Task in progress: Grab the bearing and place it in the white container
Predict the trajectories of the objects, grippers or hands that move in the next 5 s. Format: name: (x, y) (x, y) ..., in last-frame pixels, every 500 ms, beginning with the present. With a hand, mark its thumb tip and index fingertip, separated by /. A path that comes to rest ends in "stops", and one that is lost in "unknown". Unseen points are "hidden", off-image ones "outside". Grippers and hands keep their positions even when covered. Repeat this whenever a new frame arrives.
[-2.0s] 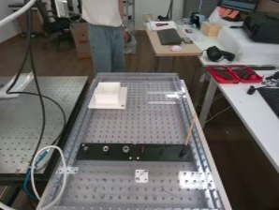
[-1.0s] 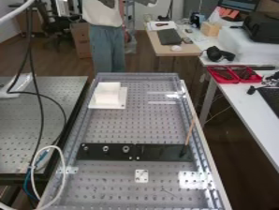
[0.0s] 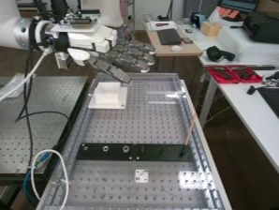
white and grey robot hand: (119, 59)/(147, 45) (114, 91)/(142, 77) (117, 127)/(138, 117) (121, 142)/(135, 134) (121, 148)/(133, 143) (122, 149)/(132, 145) (122, 150)/(132, 147) stops
human hand in black glove on the left: outside (109, 12)/(118, 7) (113, 24)/(122, 21) (113, 31)/(122, 28) (113, 34)/(121, 32) (113, 35)/(121, 33) (113, 36)/(121, 34) stops
bare human hand on the right: outside (123, 44)/(125, 47) (118, 45)/(119, 48) stops

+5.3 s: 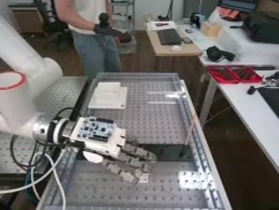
white and grey robot hand: (123, 150)/(131, 148) (123, 150)/(131, 148) (123, 150)/(130, 148) (122, 150)/(130, 149) (122, 150)/(130, 149) (122, 151)/(130, 149) (122, 151)/(130, 149) (123, 149)/(130, 147) (120, 133)/(128, 131) (112, 100)/(121, 97) (105, 79)/(114, 76)
human hand in black glove on the left: (114, 36)/(120, 35) (114, 37)/(120, 36) (114, 37)/(120, 36) (114, 38)/(121, 37) (114, 38)/(121, 37) (114, 38)/(121, 37) (114, 38)/(121, 37) (114, 35)/(121, 34) (112, 25)/(118, 22) (107, 15)/(113, 10) (103, 12)/(109, 7)
bare human hand on the right: (116, 44)/(118, 48) (116, 44)/(118, 48) (116, 44)/(118, 48) (116, 44)/(118, 48) (117, 44)/(118, 48) (117, 44)/(118, 48) (117, 44)/(119, 48) (117, 44)/(119, 47) (119, 43)/(120, 46) (122, 42)/(124, 44) (125, 41)/(127, 43)

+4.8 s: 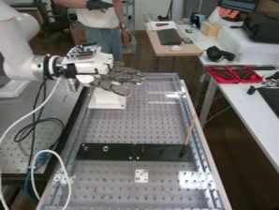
white and grey robot hand: (107, 82)/(115, 79) (104, 76)/(112, 74) (102, 77)/(109, 75) (102, 83)/(109, 81) (101, 86)/(110, 82) (100, 85)/(113, 78) (100, 71)/(118, 59) (103, 47)/(129, 31) (110, 40)/(141, 23) (115, 37)/(149, 18) (116, 36)/(151, 17)
human hand in black glove on the left: (104, 12)/(110, 7) (102, 12)/(108, 9) (102, 17)/(108, 14) (100, 21)/(107, 18) (100, 22)/(107, 19) (100, 15)/(108, 11) (99, 9)/(108, 4) outside outside outside outside
bare human hand on the right: (124, 41)/(126, 43) (126, 40)/(128, 43) (128, 39)/(129, 42) (128, 39)/(130, 42) (129, 39)/(130, 42) (136, 35)/(140, 39) (149, 34)/(155, 37) (160, 38)/(168, 37) (160, 37)/(168, 37) (160, 37)/(168, 37) outside

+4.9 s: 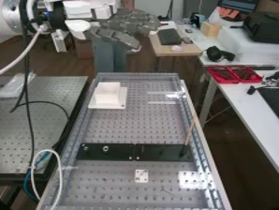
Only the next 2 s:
robot's hand: (123, 57) (124, 58) (123, 60) (120, 62) (118, 61)

